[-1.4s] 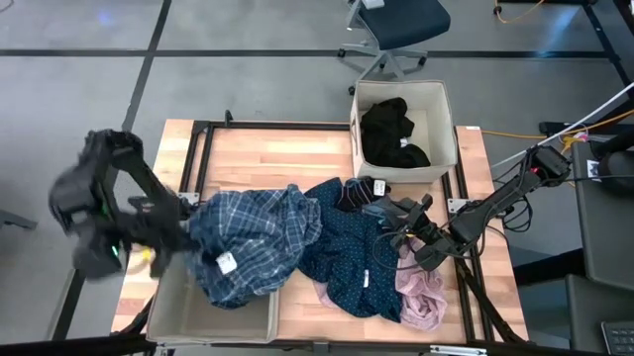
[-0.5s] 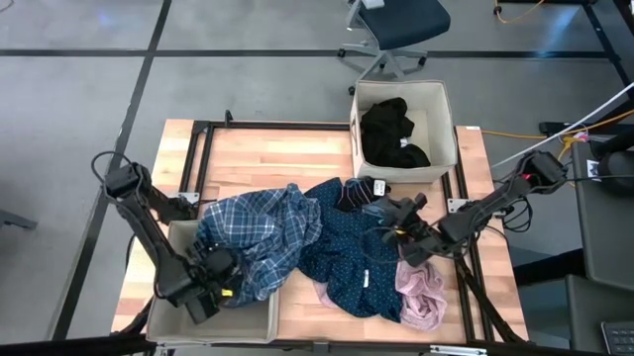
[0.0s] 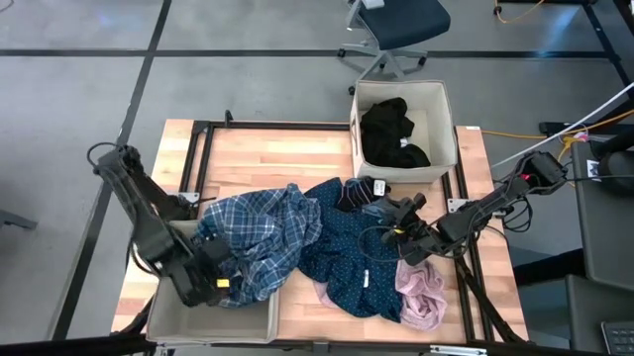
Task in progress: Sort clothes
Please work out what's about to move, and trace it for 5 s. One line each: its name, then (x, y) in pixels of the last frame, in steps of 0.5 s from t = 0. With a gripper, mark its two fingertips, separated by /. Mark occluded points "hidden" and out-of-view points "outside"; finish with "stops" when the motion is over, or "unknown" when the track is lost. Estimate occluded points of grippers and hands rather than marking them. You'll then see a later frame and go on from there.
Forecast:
blue plaid garment: (254, 242) (254, 242) (254, 242) (254, 243) (254, 244) (254, 245) (255, 244) (256, 239) (246, 242) (245, 256) (252, 265)
robot's left gripper: (220, 269)/(226, 279) (271, 208)/(276, 220) (292, 171)/(299, 179) (284, 193)/(291, 201) (283, 205)/(287, 211) (296, 216)/(296, 216) (311, 217)/(311, 217) (271, 184)/(271, 184) (208, 212)/(208, 212) (214, 261)/(214, 261) (232, 258)/(232, 258)

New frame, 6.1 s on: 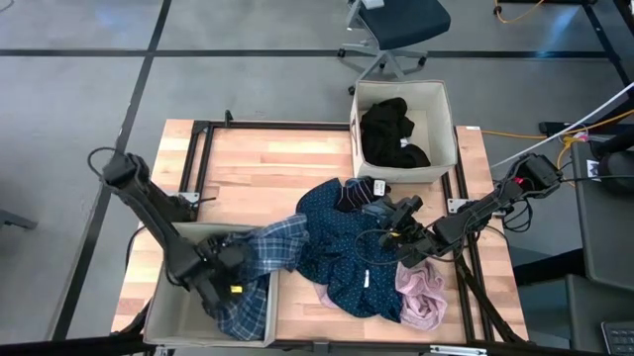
robot's left gripper: (232, 262)/(236, 273) (254, 247)/(256, 259) (303, 224)/(303, 238) (314, 230)/(314, 242) (293, 231)/(293, 243) (287, 230)/(287, 235) (281, 220)/(281, 221) (280, 214)/(280, 214) (259, 223)/(259, 223) (219, 262)/(219, 262) (201, 277)/(201, 277)

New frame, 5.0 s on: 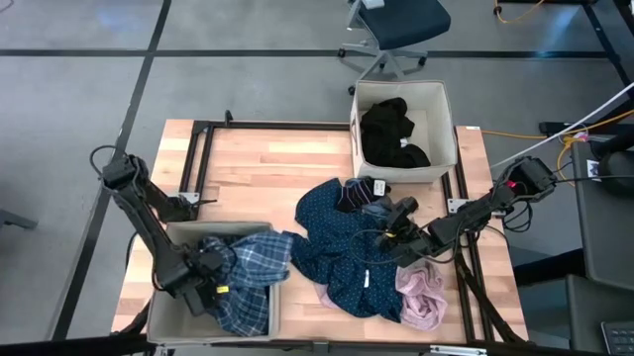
blue plaid garment: (244, 277) (242, 278) (241, 279) (241, 279) (238, 282) (233, 280) stops
robot's left gripper: (201, 277)/(201, 277) (195, 272)/(199, 278) (207, 261)/(211, 267) (260, 254)/(260, 264) (262, 262)/(264, 271) (248, 264)/(250, 272) (244, 270)/(245, 278) (250, 238)/(252, 247) (274, 224)/(274, 234) stops
robot's right gripper: (371, 214)/(379, 204) (371, 214)/(379, 204) (371, 214)/(379, 204) (372, 214)/(379, 204) (372, 214)/(379, 204) (372, 214)/(379, 204) (372, 213)/(380, 204) (372, 213)/(379, 203) (367, 213)/(375, 202) (362, 198)/(370, 189) (367, 191)/(367, 191)

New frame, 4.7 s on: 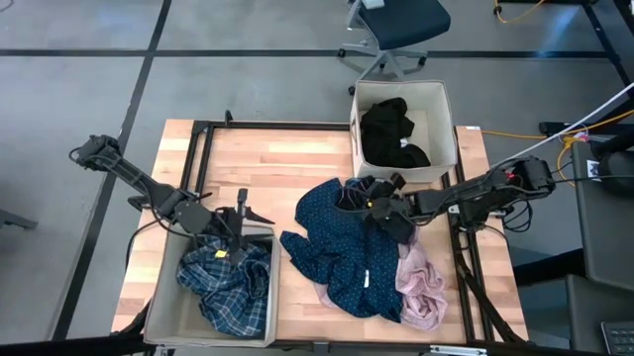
black striped sock: (354, 196) (363, 179) (381, 146) (393, 123) (386, 133) (383, 144) stops
robot's right gripper: (363, 195)/(370, 187) (365, 192)/(365, 191) (378, 168)/(379, 168) (409, 121)/(409, 121) (405, 119)/(405, 119) (403, 125)/(411, 117) (383, 174)/(387, 163) (372, 212)/(374, 200) (366, 205)/(368, 193) (365, 196)/(369, 186) (366, 187)/(369, 180)

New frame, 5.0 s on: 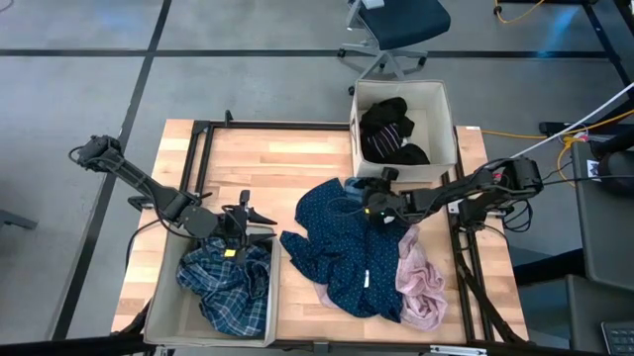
black sock with white tag: (369, 187) (368, 188) (377, 164) (385, 138) (389, 127) (392, 137) stops
robot's right gripper: (366, 187)/(369, 180) (365, 187)/(365, 186) (370, 174)/(370, 174) (398, 124)/(398, 123) (400, 112)/(401, 112) (393, 119)/(397, 114) (396, 132)/(405, 119) (373, 184)/(378, 169) (362, 217)/(363, 201) (362, 207)/(366, 194) (362, 195)/(365, 189)

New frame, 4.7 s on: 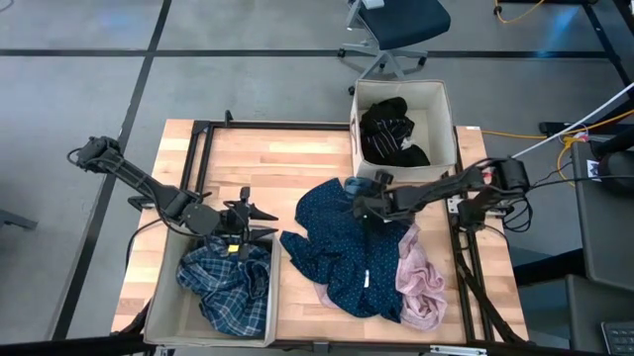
light blue sock: (364, 193) (361, 191) (350, 194) (337, 197) (323, 200) (318, 202) (313, 204) (284, 207) (238, 212) (232, 239) (235, 272)
robot's left gripper: (278, 219)/(278, 229) (278, 219)/(278, 229) (278, 219)/(278, 229) (282, 208)/(283, 219) (295, 195)/(298, 209) (304, 192)/(307, 206) (306, 197)/(306, 198) (286, 203)/(286, 203) (216, 190)/(215, 191) (224, 245)/(224, 245) (214, 261)/(214, 261)
robot's right gripper: (363, 198)/(367, 189) (361, 193)/(362, 191) (355, 191)/(355, 191) (331, 191)/(331, 191) (322, 187)/(322, 187) (316, 188)/(316, 188) (311, 198)/(311, 196) (334, 202)/(335, 186) (350, 196)/(353, 181) stops

